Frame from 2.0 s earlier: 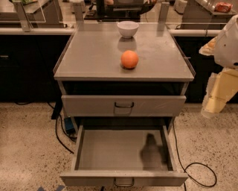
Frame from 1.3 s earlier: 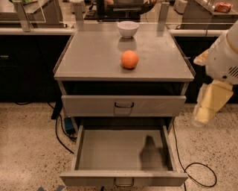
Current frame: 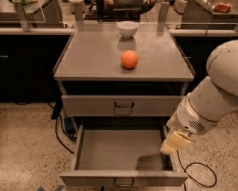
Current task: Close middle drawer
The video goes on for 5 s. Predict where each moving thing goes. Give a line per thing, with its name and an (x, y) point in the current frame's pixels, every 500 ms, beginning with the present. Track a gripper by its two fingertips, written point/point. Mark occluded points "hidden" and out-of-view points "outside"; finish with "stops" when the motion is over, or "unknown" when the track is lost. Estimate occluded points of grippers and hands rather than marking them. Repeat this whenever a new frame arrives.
robot gripper: (167, 153)/(162, 149) (163, 161)/(159, 156) (160, 169)/(155, 163) (154, 177)/(150, 171) (144, 186)/(139, 181) (136, 190)/(131, 188) (136, 190)/(131, 190) (136, 190)/(131, 190) (132, 190)/(128, 190) (129, 190)/(125, 190) (132, 190)/(129, 190)

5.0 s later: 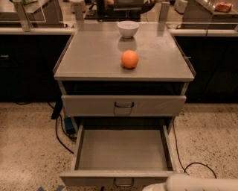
grey drawer with black handle: (123, 153) (123, 151) (123, 144) (123, 144) (123, 144) (123, 142) (123, 135) (123, 134) (123, 132) (123, 126) (123, 126)
robot gripper: (132, 190)/(129, 190) (130, 190)/(127, 190) (127, 190)/(125, 185) (126, 185)/(123, 181) (124, 176)/(122, 171) (125, 172)/(123, 167) (125, 164)/(123, 160) (126, 161)/(124, 157) (129, 153)/(127, 148) (131, 148)/(129, 143) (131, 143)/(129, 139)

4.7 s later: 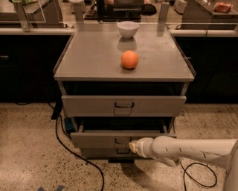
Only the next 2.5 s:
robot gripper: (131, 147)/(129, 143) (131, 141)/(129, 137) (130, 134)/(128, 130) (130, 131)/(128, 127) (131, 136)/(130, 132) (132, 141)/(131, 136)

